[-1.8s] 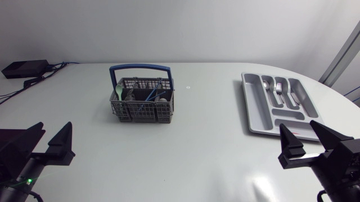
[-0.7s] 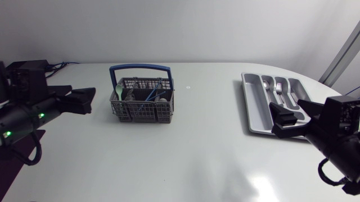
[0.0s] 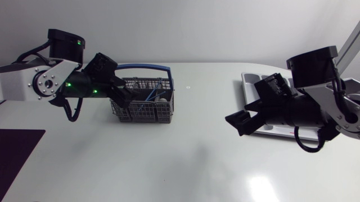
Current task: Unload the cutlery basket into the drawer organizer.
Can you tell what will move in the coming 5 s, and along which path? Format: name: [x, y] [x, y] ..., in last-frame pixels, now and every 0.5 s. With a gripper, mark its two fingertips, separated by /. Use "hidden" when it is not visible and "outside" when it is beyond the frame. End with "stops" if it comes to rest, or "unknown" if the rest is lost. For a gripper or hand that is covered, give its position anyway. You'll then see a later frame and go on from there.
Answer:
blue chopstick: [149, 100] [149, 100] [149, 100] [149, 100] [147, 95] [148, 74] [154, 67] [157, 66] [160, 65] [162, 64] [199, 67]
blue chopstick: [147, 99] [147, 99] [147, 99] [147, 99] [143, 97] [136, 91] stops
robot's left gripper: [123, 85]/[138, 97] [143, 86]/[149, 96] [153, 89]/[156, 98] [159, 90]/[161, 98] [158, 88]/[159, 89] [149, 57]/[149, 57] [149, 44]/[149, 44] [153, 44]/[153, 44] [155, 42]/[155, 42] [154, 40]/[156, 39] [135, 12]/[143, 4]
robot's right gripper: [222, 119]/[242, 107] [207, 130]/[225, 116] [195, 126]/[213, 113] [190, 124]/[208, 110] [189, 125]/[206, 111] [188, 119]/[206, 104] [176, 101]/[196, 86] [158, 92]/[177, 78] [157, 87]/[167, 80] [161, 85]/[163, 84] [172, 96]/[173, 96]

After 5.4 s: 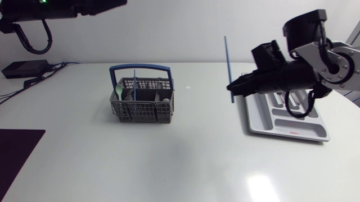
blue chopstick: [229, 70] [266, 85] [261, 98] [259, 109] [259, 109] [259, 109] [259, 109] [259, 109] [259, 109] hidden hidden
white plastic spoon: [165, 105] [165, 105] [165, 105] [165, 105] [166, 105] [166, 105] [167, 106] [168, 103] [166, 98] [179, 100] [196, 111]
robot's left gripper: [115, 7]/[126, 7] [142, 59]/[150, 78] [152, 84]/[154, 103] [159, 93]/[160, 105] [163, 97]/[163, 103] [163, 100]/[164, 104] [164, 102]/[165, 102] [168, 100]/[168, 100] [164, 92]/[164, 92] [166, 83]/[166, 83] [189, 106]/[189, 106]
robot's right gripper: [224, 87]/[225, 87] [259, 98]/[260, 98] [252, 107]/[254, 108] [244, 108]/[262, 110] [235, 106]/[255, 106] [235, 109]/[255, 110] [234, 109]/[254, 109] [235, 113]/[255, 112] [233, 110]/[254, 109] [207, 104]/[227, 89] [195, 138]/[207, 112]

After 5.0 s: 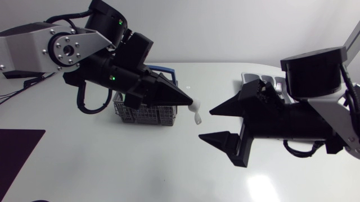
white plastic spoon: [196, 111] [202, 118] [202, 125] [217, 127] [264, 113] [299, 116] [300, 125] [291, 132] stops
robot's left gripper: [189, 106]/[189, 106] [196, 115]/[196, 115] [196, 119]/[196, 119] [176, 71]/[176, 71] [147, 77]/[147, 77] [145, 83]/[145, 83] [142, 83]/[142, 83] [131, 80]/[147, 88] [127, 85]/[144, 91] [130, 83]/[143, 87] [134, 83]/[141, 85]
robot's right gripper: [195, 138]/[207, 112] [194, 133]/[200, 119] [197, 129]/[198, 127] [207, 135]/[207, 135] [260, 114]/[260, 113] [294, 119]/[295, 118] [300, 124]/[301, 123] [294, 131]/[307, 115] [292, 119]/[313, 105] [276, 117]/[297, 101] [269, 121]/[289, 106]

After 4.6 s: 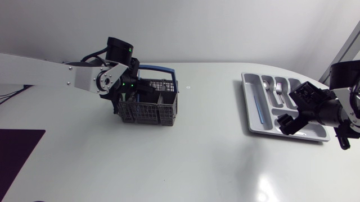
blue chopstick: [138, 91] [138, 91] [138, 91] [138, 87] [140, 73] [151, 72] [160, 79] [166, 83] [166, 88] [183, 95] [232, 95]
robot's left gripper: [130, 84]/[143, 88] [135, 84]/[140, 85] [137, 84]/[138, 84] [134, 82]/[134, 82] [135, 61]/[136, 62] [149, 59]/[150, 58] [160, 67]/[161, 67] [166, 72]/[167, 71] [166, 72]/[167, 71] [142, 35]/[151, 28] [113, 63]/[126, 65]
robot's right gripper: [274, 117]/[295, 102] [270, 122]/[290, 106] [270, 122]/[291, 107] [268, 124]/[288, 108] [252, 127]/[272, 109] [203, 110]/[221, 92] [167, 105]/[183, 93] [163, 101]/[172, 94] [163, 99]/[164, 98] [172, 119]/[173, 119] [233, 99]/[234, 99]

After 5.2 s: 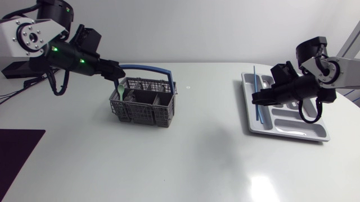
blue chopstick: [256, 93] [262, 99] [254, 110] [254, 110] [254, 110] [254, 110] [254, 110] [254, 110] hidden hidden hidden
small metal spoon: [130, 101] [130, 101] hidden hidden hidden hidden [130, 96] [138, 95] [163, 117] [174, 124] [178, 123]
robot's left gripper: [110, 74]/[124, 78] [119, 87]/[133, 94] [118, 91]/[132, 99] [119, 95]/[128, 101] [115, 95]/[121, 98] [113, 96]/[114, 96] [109, 74]/[110, 75] [121, 64]/[122, 65] [153, 102]/[154, 102] [167, 113]/[168, 113] [170, 113]/[171, 113]
robot's right gripper: [249, 101]/[250, 101] [256, 104]/[258, 104] [250, 106]/[266, 107] [247, 105]/[266, 106] [246, 106]/[265, 106] [246, 105]/[266, 105] [245, 103]/[266, 101] [228, 95]/[250, 84] [200, 116]/[219, 95] [178, 129]/[193, 109] [173, 130]/[183, 116]

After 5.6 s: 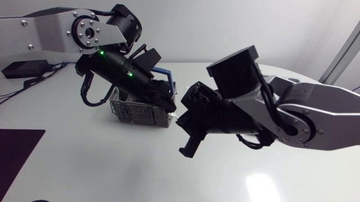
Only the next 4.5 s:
small metal spoon: [181, 121] [190, 128] [236, 126] [285, 121] [298, 126] [298, 128] [295, 130] [294, 131] [294, 131] hidden
robot's left gripper: [171, 112]/[172, 112] [154, 81]/[164, 80] [122, 76]/[133, 78] [119, 82]/[130, 86] [117, 86]/[129, 91] [117, 87]/[129, 93] [122, 85]/[134, 92] [124, 91]/[134, 97] [122, 91]/[127, 94] [121, 91]/[121, 91]
robot's right gripper: [174, 123]/[176, 121] [182, 133]/[183, 131] [232, 124]/[233, 123] [284, 117]/[284, 116] [295, 125]/[296, 125] [294, 126]/[297, 112] [277, 117]/[287, 98] [260, 125]/[271, 104] [250, 134]/[260, 112] [249, 135]/[259, 113]

